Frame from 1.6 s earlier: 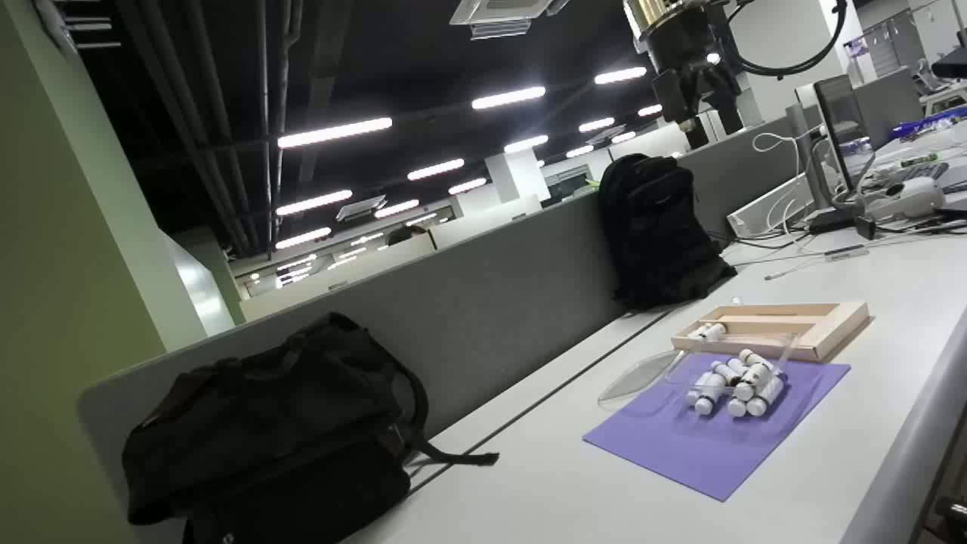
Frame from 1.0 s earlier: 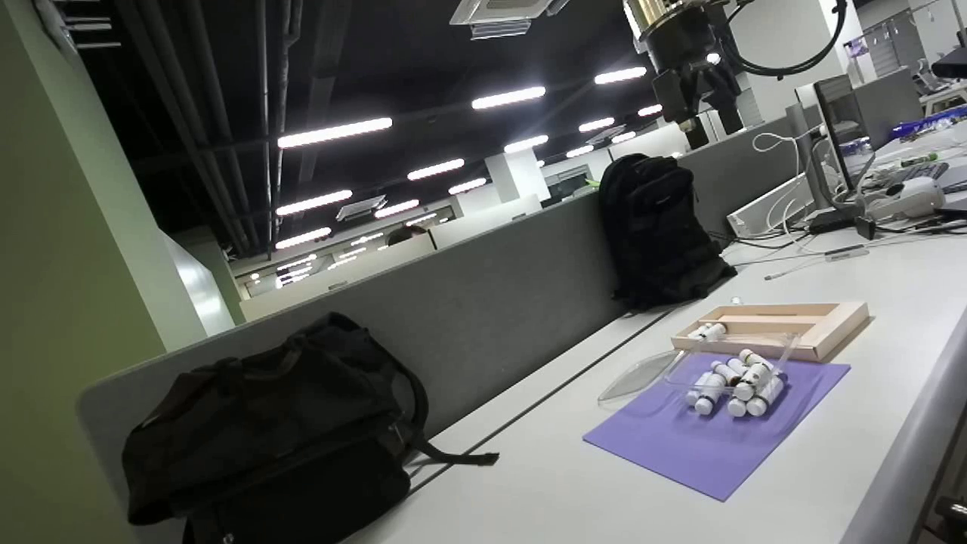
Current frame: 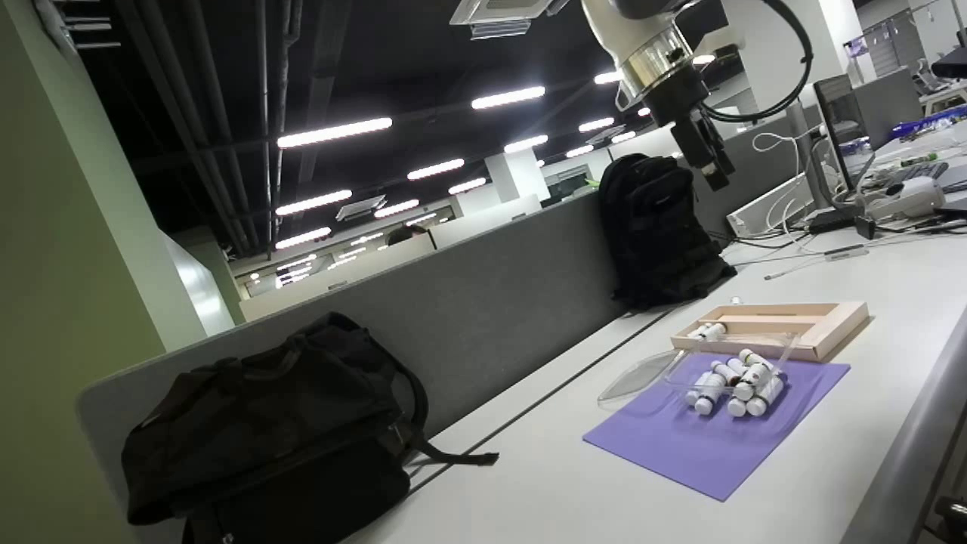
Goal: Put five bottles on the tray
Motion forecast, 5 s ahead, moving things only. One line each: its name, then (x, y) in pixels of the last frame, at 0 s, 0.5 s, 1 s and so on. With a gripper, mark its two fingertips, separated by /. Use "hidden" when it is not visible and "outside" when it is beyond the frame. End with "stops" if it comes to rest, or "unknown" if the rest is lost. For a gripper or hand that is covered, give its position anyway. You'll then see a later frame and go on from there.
gripper: (726, 176)/(721, 188) (701, 220)/(711, 238) (695, 215)/(709, 233) (677, 263)/(713, 282) (698, 320)/(745, 329) (709, 352)/(757, 353) (710, 358)/(759, 357) (702, 359)/(750, 362) (702, 359)/(750, 365) (708, 372)/(757, 377) (701, 379)/(744, 386)

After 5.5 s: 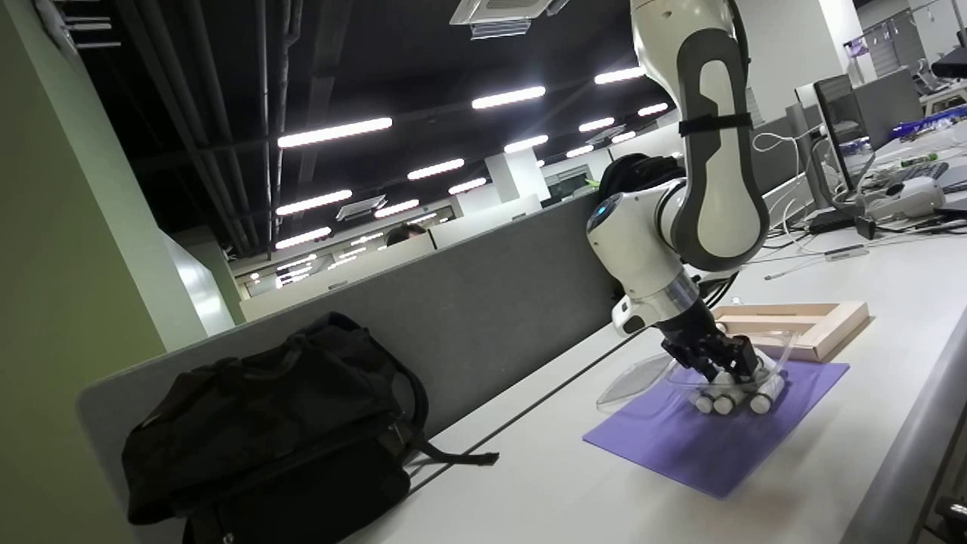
small white bottle: (734, 382) (733, 382) (721, 355) (734, 310) (764, 271) (771, 257) (769, 251) (760, 270) (747, 298) (735, 325) (740, 329)
small white bottle: (722, 379) (720, 375) (706, 349) (720, 306) (749, 268) (756, 255) (756, 249) (746, 268) (733, 296) (721, 322) (722, 325)
small white bottle: (742, 370) (746, 362) (738, 331) (755, 287) (786, 251) (792, 238) (791, 234) (780, 254) (766, 283) (752, 310) (750, 315)
gripper: (718, 384)/(746, 388) (724, 378)/(752, 381) (702, 344)/(728, 347) (724, 299)/(748, 303) (761, 258)/(783, 263) (766, 236)/(785, 242) (766, 238)/(785, 244) (756, 250)/(774, 256) (728, 286)/(746, 293) (729, 315)/(749, 321) (735, 319)/(759, 323)

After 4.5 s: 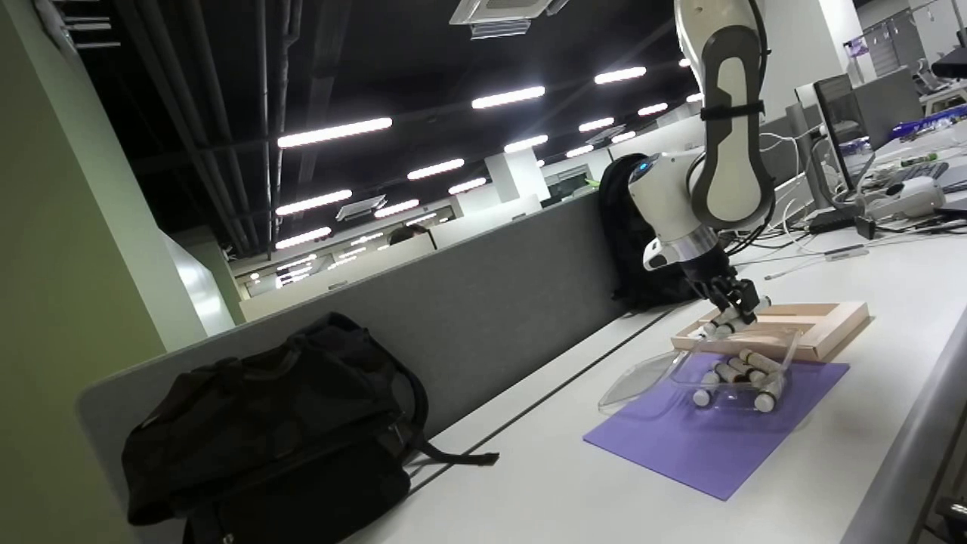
small white bottle: (734, 325) (740, 328) (746, 332) (749, 334) (749, 334) (747, 334) (753, 331) (763, 328) (772, 324) (779, 331) (786, 332)
small white bottle: (721, 322) (722, 325) (723, 329) (724, 331) (724, 331) (724, 333) (727, 334) (731, 334) (735, 334) stops
small white bottle: (752, 310) (750, 314) (748, 319) (746, 323) (746, 323) (747, 325) (751, 326) (757, 326) (762, 326) (767, 330) (769, 332)
gripper: (728, 314)/(748, 320) (735, 319)/(758, 323) (726, 311)/(766, 316) (723, 310)/(763, 315) (727, 312)/(768, 316) (720, 325)/(763, 329) (735, 337)/(761, 341) (747, 338)/(772, 340) (760, 328)/(786, 329) (759, 327)/(792, 328) (734, 303)/(775, 308)

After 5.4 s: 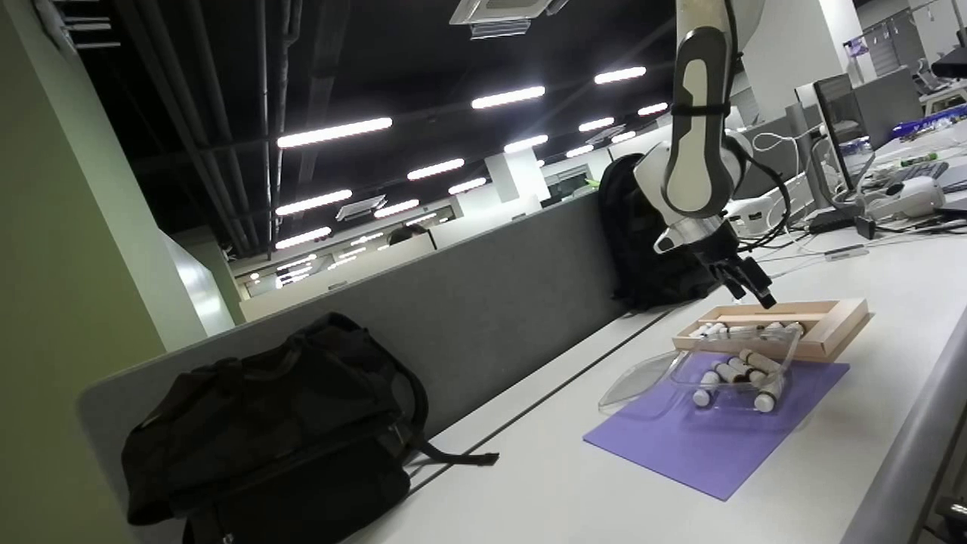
gripper: (740, 296)/(769, 304) (736, 307)/(751, 319) (737, 308)/(752, 320) (733, 315)/(748, 330) (731, 323)/(744, 339) (739, 334)/(745, 342) (741, 335)/(747, 341) (736, 336)/(745, 340) (724, 337)/(735, 339) (723, 336)/(751, 340) (704, 317)/(744, 321)

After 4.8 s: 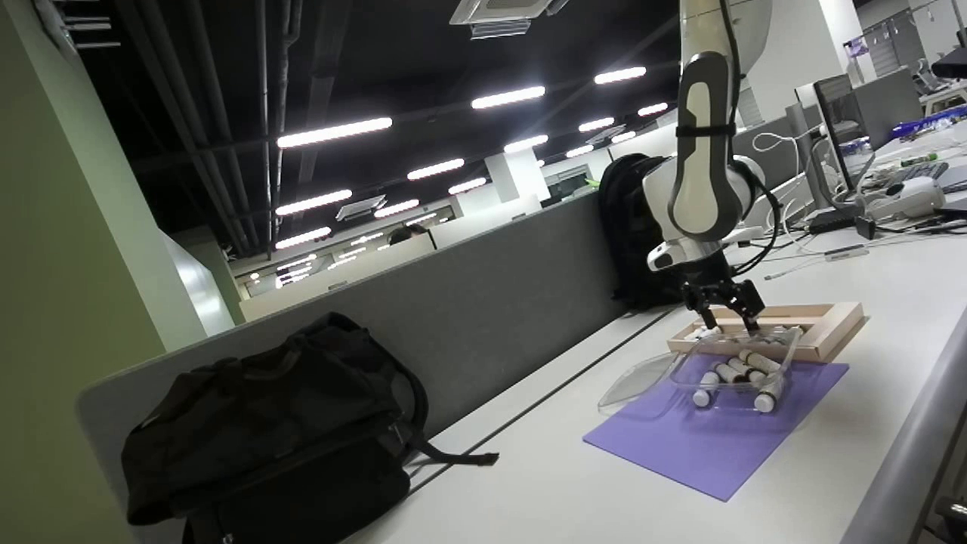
gripper: (713, 327)/(752, 331) (705, 301)/(743, 304) (713, 282)/(751, 284) (706, 276)/(743, 278) (694, 234)/(730, 233) (692, 230)/(727, 229) (695, 248)/(733, 245) (710, 270)/(750, 267) (718, 284)/(759, 280) (719, 286)/(759, 281) (717, 301)/(755, 296)

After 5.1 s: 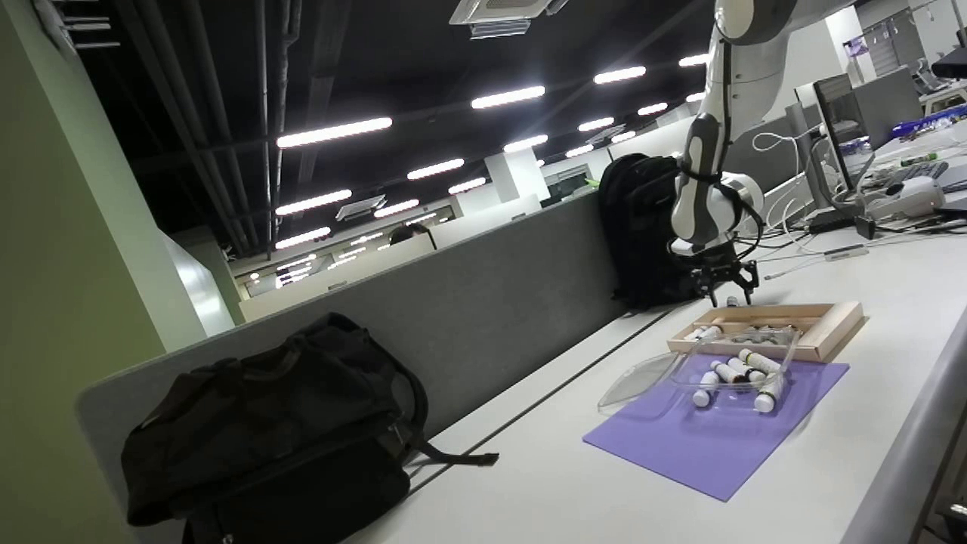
small white bottle: (736, 304) (723, 303) (712, 286) (699, 283) (692, 284) (694, 300) (699, 323) (704, 346) (703, 348) (710, 343) (721, 336)
gripper: (717, 304)/(749, 301) (717, 306)/(729, 305) (709, 287)/(720, 283) (693, 284)/(701, 278) (695, 284)/(704, 279) (680, 300)/(685, 294) (681, 317)/(682, 310) (704, 352)/(702, 345) (704, 353)/(703, 346) (696, 341)/(694, 334) (726, 340)/(719, 333)

